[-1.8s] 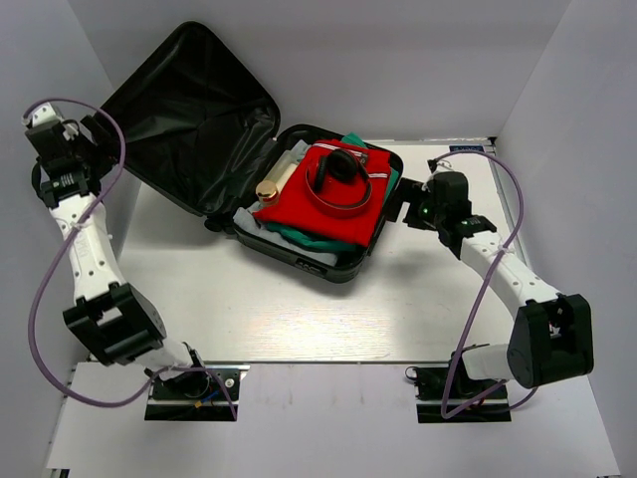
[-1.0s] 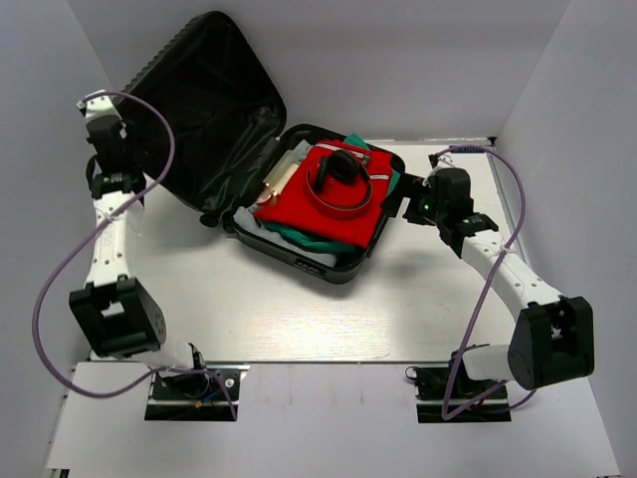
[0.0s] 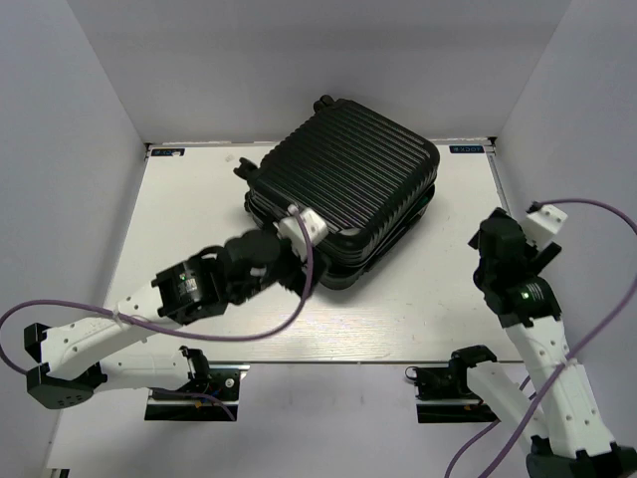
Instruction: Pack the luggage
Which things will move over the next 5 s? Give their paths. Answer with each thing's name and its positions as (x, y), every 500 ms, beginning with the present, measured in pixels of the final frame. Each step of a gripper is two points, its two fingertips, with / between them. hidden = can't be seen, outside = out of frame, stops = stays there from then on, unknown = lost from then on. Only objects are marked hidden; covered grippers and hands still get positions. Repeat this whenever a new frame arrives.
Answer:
black hard-shell suitcase: (340, 191) (340, 191) (340, 191) (339, 190) (339, 189) (339, 189) (338, 192) (343, 207) (341, 212) stops
robot's left gripper: (297, 237)/(328, 268) (216, 204)/(250, 197) (222, 258)/(250, 248) (242, 244)/(266, 235) (212, 237)/(236, 227) (227, 162)/(244, 153) (274, 190)/(280, 187) (301, 269)/(305, 269) (258, 255)/(276, 256) (175, 183)/(207, 172) (245, 202)/(257, 197)
robot's right gripper: (491, 232)/(525, 255) (460, 192)/(495, 205) (453, 138)/(483, 146) (423, 176)/(446, 173) (461, 175)/(491, 187) (425, 229)/(450, 245) (416, 217)/(441, 230) (395, 164)/(417, 169) (423, 159)/(450, 169) (450, 249)/(477, 267) (415, 249)/(437, 264)

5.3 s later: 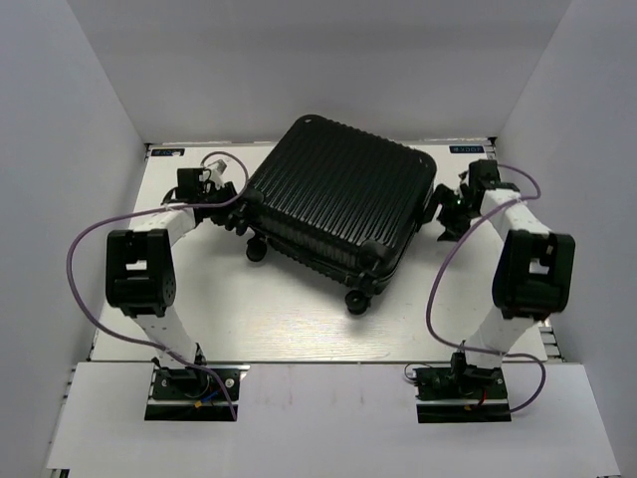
black hard-shell suitcase: (338, 207) (331, 192) (328, 188) stops
robot's left gripper: (246, 219)/(255, 216) (234, 251)/(259, 244) (231, 232)/(261, 234) (252, 247)/(286, 257) (252, 244)/(279, 248) (258, 243)/(280, 243) (259, 242)/(281, 243) (260, 241)/(283, 242) (260, 241)/(282, 242) (257, 238)/(278, 237) (253, 231)/(272, 230)
robot's right gripper: (415, 224)/(436, 237) (398, 171)/(418, 181) (439, 165)/(468, 175) (414, 246)/(441, 244) (376, 279)/(397, 269) (376, 263)/(394, 257) (370, 242)/(386, 238) (379, 241)/(388, 239) (384, 239)/(384, 239) (395, 238)/(395, 238) (408, 232)/(408, 232)

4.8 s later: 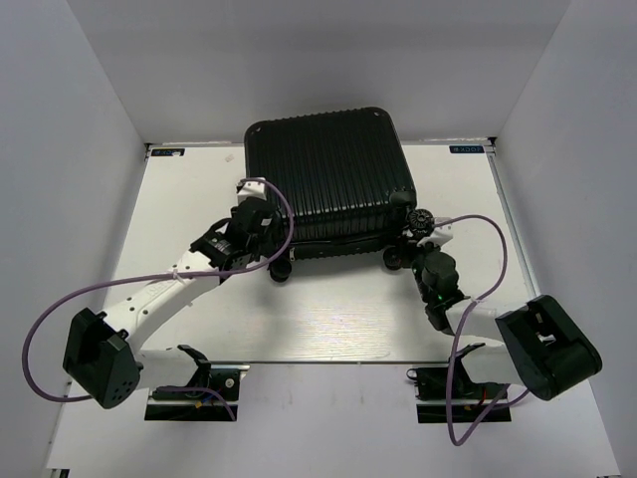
black hard-shell suitcase: (328, 186) (327, 181) (319, 172) (310, 165) (300, 163) (284, 168) (284, 177) (285, 181) stops
robot's left gripper: (255, 235)/(275, 233) (248, 224)/(267, 222) (236, 206)/(254, 207) (222, 183)/(238, 186) (214, 176)/(226, 177) (195, 166)/(207, 166) (188, 134)/(203, 139) (207, 132)/(231, 139) (169, 163)/(197, 153) (181, 236)/(204, 213) (192, 237)/(207, 210)
robot's right gripper: (405, 235)/(405, 235) (410, 225)/(410, 225) (402, 206)/(402, 206) (390, 162)/(390, 162) (385, 132)/(385, 132) (366, 146)/(366, 146) (359, 195)/(359, 195) (364, 227)/(364, 227) (355, 231)/(355, 231) stops

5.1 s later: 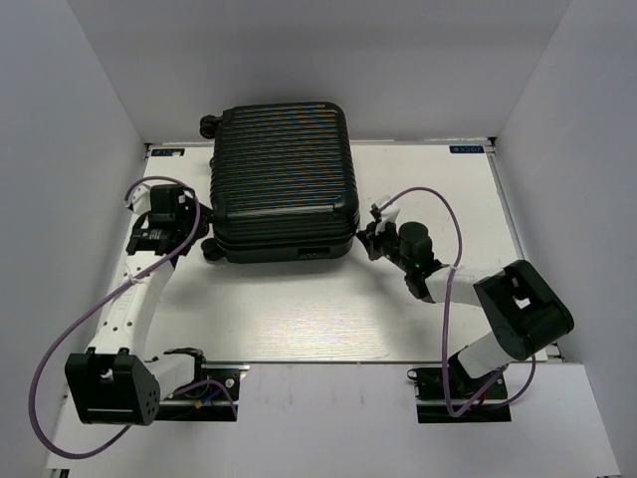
black hard-shell suitcase: (283, 183) (285, 181) (285, 181) (285, 181) (285, 181) (285, 181) (285, 181) (285, 181) (287, 180) (292, 177) (295, 174)
robot's left gripper: (193, 236)/(208, 211) (194, 230)/(208, 206) (187, 235)/(215, 211) (196, 241)/(223, 222) (193, 216)/(211, 189) (198, 241)/(208, 215) (197, 235)/(206, 207) (202, 231)/(210, 204) (210, 224)/(217, 205) (208, 211)/(220, 196) (203, 200)/(218, 186)
robot's right gripper: (357, 234)/(357, 234) (358, 236)/(358, 236) (361, 237)/(361, 237) (361, 237)/(361, 237) (362, 237)/(362, 237) (363, 238)/(363, 238) (363, 238)/(363, 238) (364, 238)/(364, 238) (364, 237)/(364, 237) (366, 234)/(366, 234) (371, 202)/(371, 202)

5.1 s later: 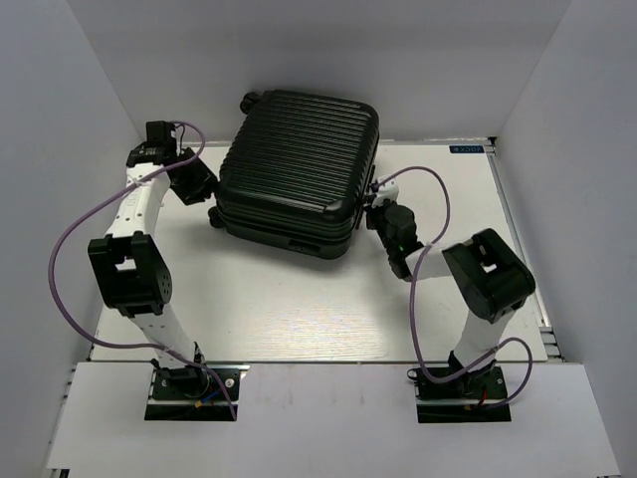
black hard-shell suitcase: (296, 174) (293, 177) (290, 181) (279, 182) (272, 187) (272, 188) (275, 192) (275, 196) (275, 196) (279, 196) (287, 200)
robot's left gripper: (202, 200)/(217, 185) (192, 188)/(209, 176) (187, 180)/(203, 171) (185, 143)/(201, 138) (192, 127)/(207, 123) (193, 125)/(209, 122) (207, 120)/(221, 119) (206, 124)/(236, 119) (157, 174)/(189, 159) (163, 219)/(189, 198) (193, 218)/(218, 204)
robot's right gripper: (372, 199)/(372, 199) (385, 168)/(385, 168) (378, 160)/(378, 160) (368, 196)/(368, 196) (359, 218)/(359, 218) (360, 169)/(360, 169) (356, 171)/(356, 171) (371, 177)/(375, 176) (367, 188)/(376, 185) (363, 199)/(372, 196) (367, 218)/(374, 213)

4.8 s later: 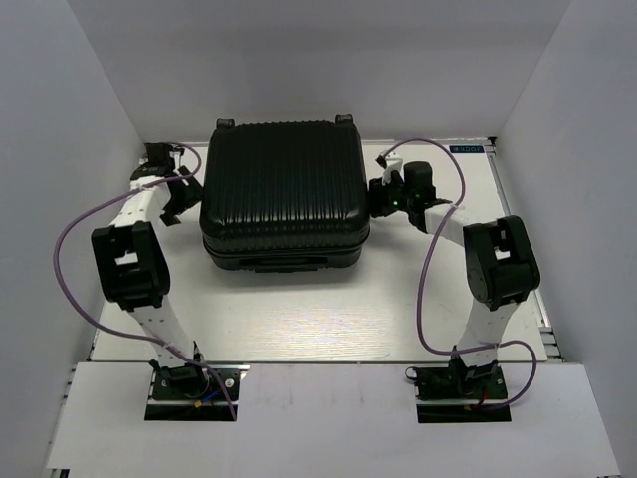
black hard-shell suitcase: (285, 196) (290, 205) (293, 209) (293, 209) (293, 209) (293, 209) (295, 207) (302, 189) (299, 187) (283, 211) (283, 211)
robot's left gripper: (183, 221)/(207, 203) (195, 216)/(220, 204) (178, 224)/(206, 206) (180, 204)/(209, 186) (185, 209)/(213, 193) (197, 206)/(224, 194) (208, 193)/(233, 181) (213, 179)/(237, 169) (223, 170)/(243, 158) (217, 172)/(239, 167) (213, 178)/(230, 170)
robot's right gripper: (360, 206)/(368, 202) (369, 236)/(376, 230) (386, 249)/(401, 239) (372, 264)/(382, 252) (369, 251)/(374, 244) (371, 245)/(371, 245) (378, 216)/(378, 216) (380, 169)/(380, 169) (377, 174)/(377, 174) (365, 210)/(365, 210) (358, 230)/(358, 230)

